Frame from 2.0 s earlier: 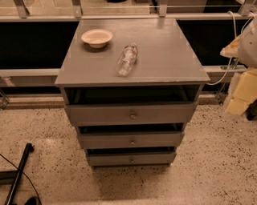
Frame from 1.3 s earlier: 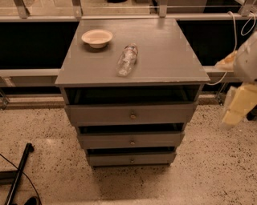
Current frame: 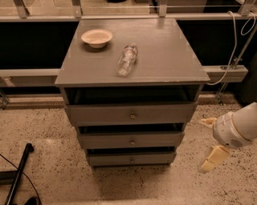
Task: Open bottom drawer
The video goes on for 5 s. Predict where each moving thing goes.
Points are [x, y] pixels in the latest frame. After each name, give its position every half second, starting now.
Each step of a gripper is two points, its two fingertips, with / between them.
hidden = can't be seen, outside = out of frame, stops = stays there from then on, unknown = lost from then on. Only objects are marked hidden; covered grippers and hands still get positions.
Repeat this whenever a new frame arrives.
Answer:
robot gripper with yellow fingers: [199, 121]/[200, 172] [179, 132]/[181, 180] [170, 136]/[172, 180] [166, 136]/[168, 177] [162, 137]/[163, 173] [153, 148]/[161, 182] [151, 155]/[162, 187] [152, 156]/[161, 189] [153, 155]/[161, 188] [152, 154]/[161, 186] [152, 153]/[161, 184]

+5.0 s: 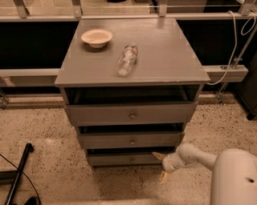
robot gripper with yellow fingers: [152, 153]/[161, 184] [154, 152]/[165, 182] [157, 150]/[168, 179] [159, 148]/[165, 175] [159, 147]/[163, 173] [159, 147]/[162, 172] [157, 149]/[160, 170] [157, 148]/[159, 169] [157, 148]/[159, 168] [158, 150]/[160, 173] [158, 152]/[162, 176]

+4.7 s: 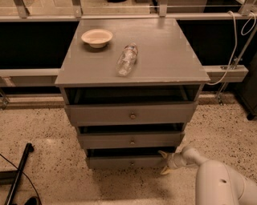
robot gripper with yellow fingers: [158, 151]/[161, 174] [159, 152]/[162, 177] [158, 152]/[162, 176] [157, 152]/[160, 174] [155, 152]/[158, 173] [156, 157]/[160, 175] [157, 161]/[162, 177] [158, 153]/[167, 183] [158, 153]/[167, 183] [159, 158]/[165, 180] [160, 162]/[163, 177]

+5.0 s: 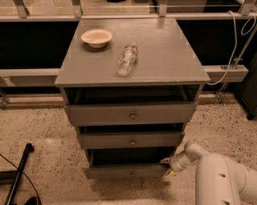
gray wooden drawer with knob: [132, 164] [132, 169] [133, 171] stops
robot gripper with yellow fingers: [160, 162]/[163, 177] [161, 173]/[164, 185] [162, 174]/[167, 190] [161, 170]/[170, 194] [161, 167]/[174, 198] [158, 168]/[167, 190] [155, 169]/[159, 182] [155, 168]/[156, 176] [155, 170]/[156, 175] [156, 172]/[157, 176] [157, 175]/[158, 177]

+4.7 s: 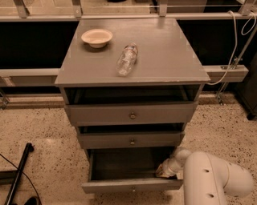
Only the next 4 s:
gray wooden drawer with knob: [133, 171] [133, 172] [133, 173] [133, 175] [133, 177] [133, 179] [133, 180] [133, 182] [134, 185]
robot gripper with yellow fingers: [156, 173]/[157, 176] [157, 176]/[159, 178] [159, 178]/[160, 181] [159, 181]/[161, 184] [158, 185]/[160, 188] [157, 189]/[159, 192] [153, 191]/[155, 194] [150, 196]/[151, 198] [148, 202]/[150, 203]

